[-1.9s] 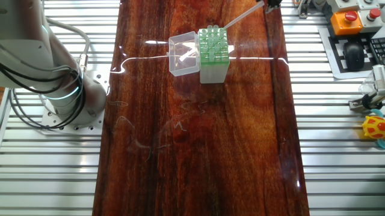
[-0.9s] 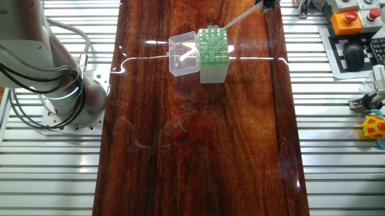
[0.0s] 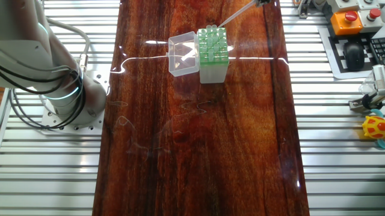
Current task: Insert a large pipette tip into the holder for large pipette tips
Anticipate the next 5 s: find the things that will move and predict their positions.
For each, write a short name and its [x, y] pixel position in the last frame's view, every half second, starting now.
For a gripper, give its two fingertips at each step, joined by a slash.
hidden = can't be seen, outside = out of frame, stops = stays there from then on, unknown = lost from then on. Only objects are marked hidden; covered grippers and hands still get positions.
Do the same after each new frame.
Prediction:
gripper: [255, 4]/[257, 7] [256, 3]/[258, 6] [260, 1]/[262, 4] [259, 2]/[260, 4] [258, 2]/[260, 4] [256, 4]/[257, 6] [254, 4]/[256, 7] [254, 5]/[256, 7] [253, 1]/[260, 9] outside/[271, 6] outside/[276, 5]

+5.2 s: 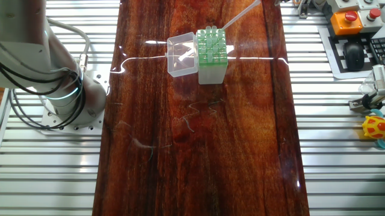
gripper: outside/[275, 5] outside/[274, 5] outside/[275, 4] outside/[275, 5] outside/[275, 5] outside/[275, 5] outside/[275, 4] outside/[278, 8] [265, 1]/[272, 9] [263, 1]/[271, 9] [255, 2]/[262, 11]

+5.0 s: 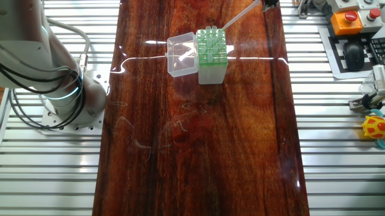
gripper: [255, 2]/[262, 11] [255, 2]/[262, 11] [254, 3]/[261, 11] [255, 2]/[262, 11] [255, 5]/[259, 10] [256, 4]/[258, 6] [257, 3]/[258, 5] [256, 2]/[258, 4] [256, 2]/[258, 4] [257, 1]/[259, 3] [258, 0]/[260, 2]

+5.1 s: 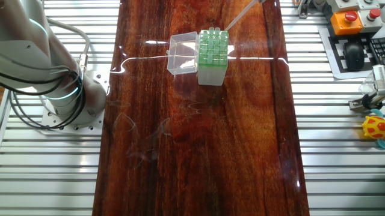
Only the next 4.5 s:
gripper: outside/[260, 2] outside/[260, 2] [258, 1]/[260, 3] [257, 1]/[259, 3] [256, 1]/[258, 4] [255, 2]/[257, 4] [253, 3]/[255, 5] [252, 4]/[254, 6] [252, 2]/[257, 8] outside/[269, 8]

